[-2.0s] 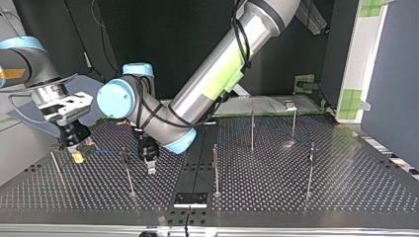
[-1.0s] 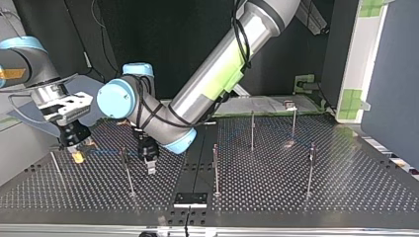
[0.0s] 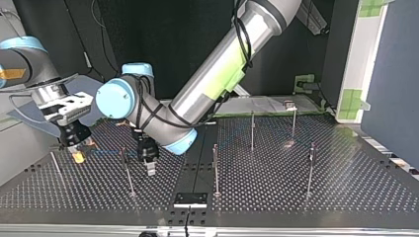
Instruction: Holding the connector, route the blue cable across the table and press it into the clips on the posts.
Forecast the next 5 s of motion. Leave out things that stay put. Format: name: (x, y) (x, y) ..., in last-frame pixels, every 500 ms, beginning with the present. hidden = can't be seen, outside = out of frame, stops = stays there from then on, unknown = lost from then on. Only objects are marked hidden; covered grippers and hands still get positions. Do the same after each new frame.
robot's left gripper: (150, 169) (145, 166) (148, 151) (144, 138) (120, 122) (146, 143) (169, 148) (176, 137) (181, 126) (189, 115) (191, 95)

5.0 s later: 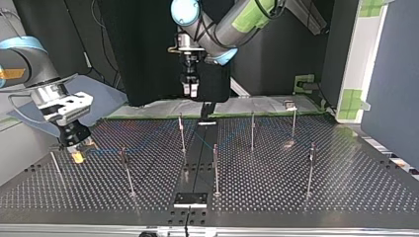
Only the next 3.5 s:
robot's left gripper: (191, 95) (196, 78) (208, 68) (206, 65) stops

